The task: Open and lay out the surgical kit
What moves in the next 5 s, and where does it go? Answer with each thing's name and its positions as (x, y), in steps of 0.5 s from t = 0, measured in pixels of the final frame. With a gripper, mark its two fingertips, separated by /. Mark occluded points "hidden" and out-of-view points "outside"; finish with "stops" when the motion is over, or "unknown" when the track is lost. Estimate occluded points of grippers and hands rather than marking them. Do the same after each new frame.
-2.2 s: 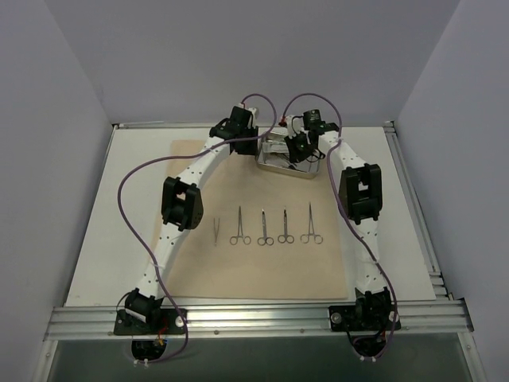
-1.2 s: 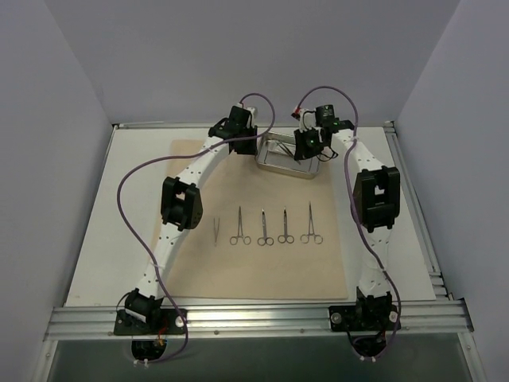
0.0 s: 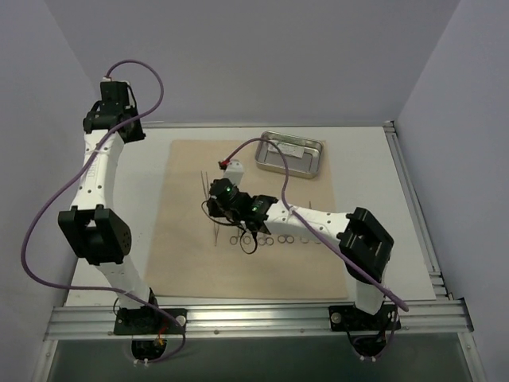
long steel tweezers: (206, 189) (199, 217) (201, 229) stops
robot's left gripper: (134, 138)/(139, 137) (135, 173)/(141, 172) (132, 171)/(137, 170) (131, 172)/(137, 171) (132, 172)/(138, 171) (142, 155)/(150, 154) (183, 138)/(190, 139) (179, 137)/(186, 139) (187, 142)/(194, 144) stops
robot's right gripper: (208, 203)/(210, 203) (199, 238)/(201, 238) (199, 240)/(201, 240) (197, 241)/(206, 243) (189, 232)/(201, 233) (298, 136)/(312, 142) (319, 149)/(329, 153) (318, 157)/(322, 158) (322, 152)/(324, 152) (320, 145)/(330, 147) (280, 141)/(290, 135)

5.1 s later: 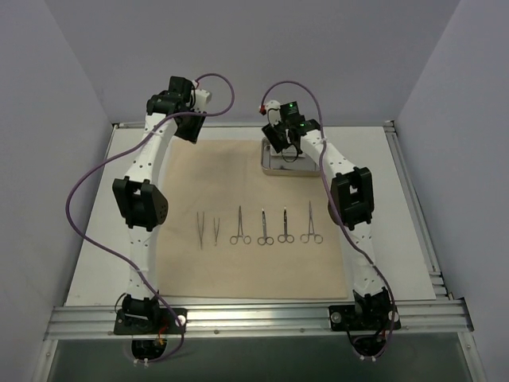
white suture packet: (288, 151) (288, 151) (288, 152) (288, 154) (290, 158) (298, 159) stops
robot's right gripper: (276, 147)/(285, 140) (279, 158)/(287, 150) (280, 154)/(282, 152) (280, 149)/(281, 148) (286, 139)/(288, 138) (286, 145)/(290, 142) (296, 149)/(317, 138) (293, 166)/(311, 155) (292, 170)/(310, 159) (299, 167)/(305, 162) (303, 162)/(304, 161)

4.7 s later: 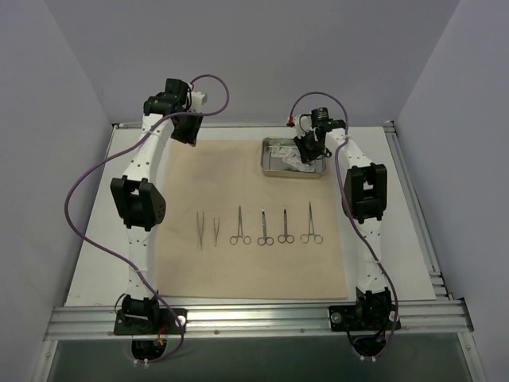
white suture packet: (299, 162) (301, 157) (301, 122) (256, 112) (234, 105) (222, 130) (207, 166) (200, 183) stops
robot's left gripper: (188, 143)/(195, 145) (189, 143)/(195, 145) (192, 137)/(205, 140) (216, 121)/(229, 122) (224, 109)/(232, 109) (228, 117)/(228, 117) (197, 172)/(197, 172) (198, 185)/(198, 185) (189, 185)/(197, 181) (181, 164)/(190, 162) (180, 164)/(190, 162)
robot's right gripper: (302, 163)/(303, 162) (304, 157)/(305, 156) (304, 125)/(306, 124) (241, 112)/(242, 112) (238, 110)/(239, 111) (231, 115)/(236, 118) (244, 128)/(251, 129) (260, 128)/(270, 130) (299, 130)/(314, 132) (286, 157)/(298, 142) (291, 162)/(299, 147)

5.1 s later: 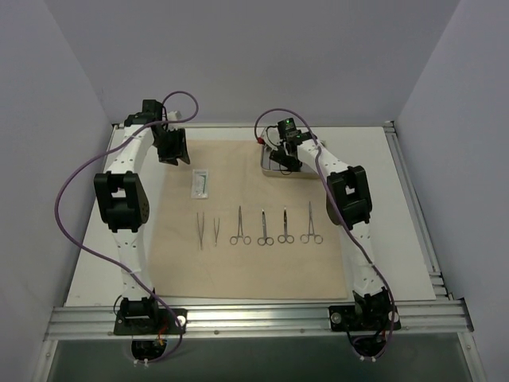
white suture packet: (288, 152) hidden hidden hidden hidden (286, 146) hidden (245, 107) (241, 106) (237, 109) (231, 124)
robot's left gripper: (180, 164)/(190, 162) (178, 164)/(188, 163) (178, 164)/(188, 163) (178, 164)/(188, 163) (178, 164)/(188, 163) (178, 164)/(188, 163) (184, 153)/(195, 152) (220, 115)/(234, 116) (227, 110)/(240, 111) (230, 107)/(240, 108) (235, 107)/(235, 107)
robot's right gripper: (293, 164)/(300, 149) (294, 158)/(300, 145) (296, 155)/(299, 148) (296, 155)/(298, 151) (296, 155)/(297, 154) (294, 154)/(294, 152) (286, 139)/(287, 138) (242, 114)/(244, 114) (238, 115)/(240, 115) (233, 121)/(235, 120) (230, 122)/(232, 122)

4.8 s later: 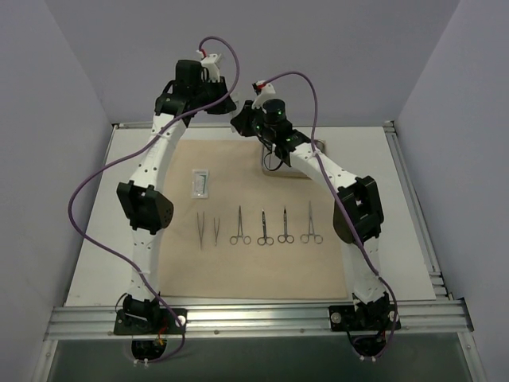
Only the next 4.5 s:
white suture packet: (235, 113) (222, 147) (220, 178) (221, 183) stops
robot's left gripper: (235, 107)/(236, 107) (225, 132)/(225, 132) (222, 176)/(222, 176) (223, 177)/(223, 177) (221, 179)/(221, 179) (221, 175)/(221, 175) (215, 177)/(220, 178) (212, 176)/(220, 178) (206, 159)/(218, 162) (145, 137)/(164, 137)
robot's right gripper: (231, 121)/(233, 121) (229, 134)/(241, 129) (262, 124)/(274, 120) (256, 133)/(268, 129) (256, 136)/(267, 132) (256, 136)/(267, 132) (255, 136)/(267, 132) (255, 135)/(271, 130) (271, 131)/(296, 127) (348, 130)/(375, 137)

